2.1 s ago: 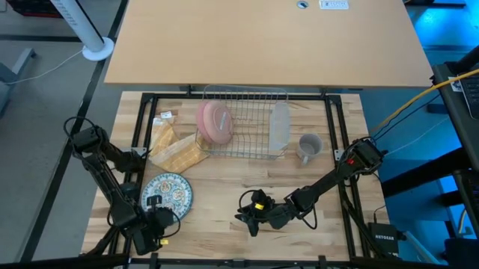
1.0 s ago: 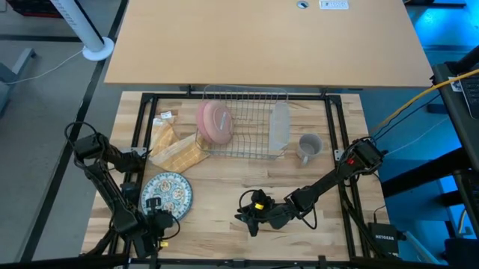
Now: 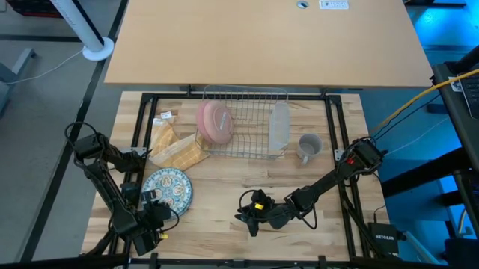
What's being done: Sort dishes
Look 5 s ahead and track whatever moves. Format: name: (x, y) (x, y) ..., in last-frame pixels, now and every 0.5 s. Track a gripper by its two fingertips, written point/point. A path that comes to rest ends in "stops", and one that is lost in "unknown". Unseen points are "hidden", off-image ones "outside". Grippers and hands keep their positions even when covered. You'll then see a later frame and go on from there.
robot's left gripper: (163, 209)/(164, 216) (164, 212)/(164, 219) (163, 215)/(163, 222) (163, 215)/(163, 222) (163, 214)/(163, 222) (163, 213)/(164, 220) (158, 200)/(160, 207) (158, 195)/(160, 201) (160, 198)/(161, 205) (162, 205)/(163, 212) (162, 205)/(163, 212)
robot's right gripper: (235, 216)/(237, 210) (235, 215)/(238, 210) (235, 216)/(238, 210) (235, 216)/(238, 210) (235, 216)/(238, 210) (235, 216)/(238, 210) (235, 216)/(238, 210) (235, 215)/(237, 210) (222, 203)/(225, 198) (207, 198)/(210, 193) (207, 187)/(211, 183)

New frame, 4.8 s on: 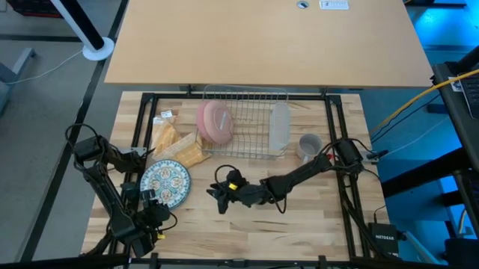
floral patterned plate: (165, 183) (165, 183) (165, 182) (165, 182) (165, 176) (165, 175) stops
robot's left gripper: (162, 206)/(164, 213) (162, 205)/(164, 212) (164, 205)/(165, 212) (162, 201)/(163, 208) (163, 192)/(164, 199) (163, 192)/(165, 198) (163, 192)/(165, 198) (163, 192)/(165, 198) (164, 192)/(166, 198) (167, 190)/(169, 196) (168, 188)/(170, 194)
robot's right gripper: (207, 191)/(210, 186) (197, 189)/(201, 185) (181, 186)/(186, 181) (182, 181)/(187, 177) (186, 177)/(191, 173) (189, 177)/(194, 174) (190, 182)/(196, 180) (187, 183)/(192, 182) (189, 174)/(194, 174) (189, 172)/(193, 173) (178, 177)/(182, 177)

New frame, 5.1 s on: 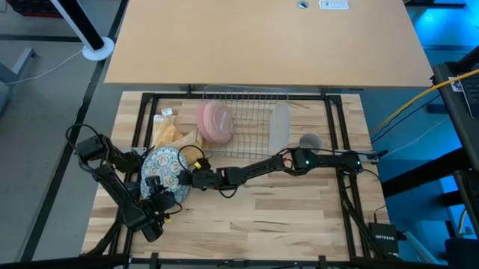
floral patterned plate: (165, 171) (162, 170) (162, 173) (162, 171) (163, 169) (166, 164) (179, 146) (204, 118) (225, 107) (234, 116) (237, 118)
robot's left gripper: (168, 188)/(170, 194) (168, 188)/(170, 194) (166, 191)/(168, 198) (160, 201)/(162, 208) (157, 203)/(159, 210) (161, 202)/(163, 210) (165, 206)/(167, 214) (169, 203)/(171, 212) (175, 197)/(177, 205) (180, 191)/(183, 198) (181, 189)/(184, 196)
robot's right gripper: (178, 177)/(183, 177) (181, 174)/(182, 174) (180, 173)/(180, 173) (180, 170)/(181, 170) (182, 172)/(182, 172) (184, 165)/(184, 164) (192, 151)/(192, 151) (225, 121)/(225, 121) (243, 110)/(244, 110) (254, 116)/(255, 116) (252, 121)/(252, 121)

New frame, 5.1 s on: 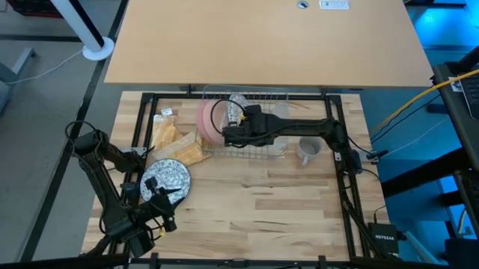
wire dish rack: (242, 123) (234, 122) (232, 122) (232, 122) (232, 122) (232, 122) (232, 122) (233, 122) (238, 122) stops
pink bowls: (214, 122) (206, 121) (204, 121) (204, 121) (204, 121) (204, 121) (204, 121) (205, 121) (209, 122) stops
robot's left gripper: (181, 189)/(184, 196) (183, 191)/(186, 198) (187, 164)/(191, 170) (170, 140)/(175, 145) (171, 130)/(176, 133) (189, 136)/(194, 138) (182, 134)/(188, 136) (186, 138)/(191, 140) (197, 142)/(202, 145) stops

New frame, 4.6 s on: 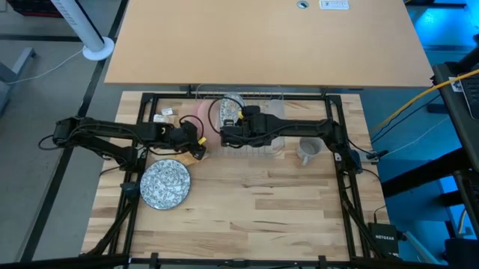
floral patterned plate: (232, 117) (235, 114) (238, 111) (239, 112) (240, 112) (242, 110) (244, 106) (244, 107) (243, 110) (242, 113) (242, 115)
wire dish rack: (239, 123) (239, 123) (239, 124) (241, 125) (241, 126) (241, 126) (241, 127) (240, 129) (241, 133) (241, 137) (242, 137)
pink bowls: (210, 123) (210, 123) (211, 124) (212, 125) (212, 126) (212, 126) (212, 126) (212, 127) (213, 130) stops
robot's right gripper: (246, 121)/(247, 121) (251, 116)/(252, 116) (252, 114)/(253, 114) (252, 114)/(253, 114) (253, 115)/(254, 115) (258, 108)/(259, 108) (259, 106)/(259, 106) (258, 108)/(259, 107) (257, 111)/(258, 111) stops

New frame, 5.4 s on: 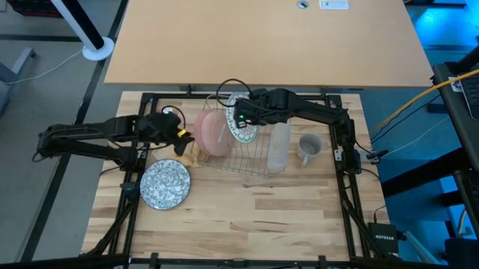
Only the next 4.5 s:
floral patterned plate: (242, 117) (233, 120) (224, 123) (219, 128) (217, 134) (213, 137) (210, 136) (210, 136) (211, 136) (207, 131)
robot's left gripper: (191, 135)/(194, 139) (206, 141)/(207, 148) (215, 152)/(215, 159) (213, 156)/(213, 164) (214, 157)/(214, 164) (209, 147)/(211, 152) (206, 140)/(209, 144) (206, 143)/(206, 144) (205, 142)/(205, 143) (202, 138)/(203, 140)
robot's right gripper: (256, 115)/(257, 115) (253, 120)/(254, 120) (237, 121)/(238, 121) (237, 124)/(238, 124) (235, 130)/(236, 130) (232, 133)/(233, 134) (228, 136)/(229, 136) (228, 139)/(233, 140) (228, 127)/(234, 127) (241, 101)/(247, 100)

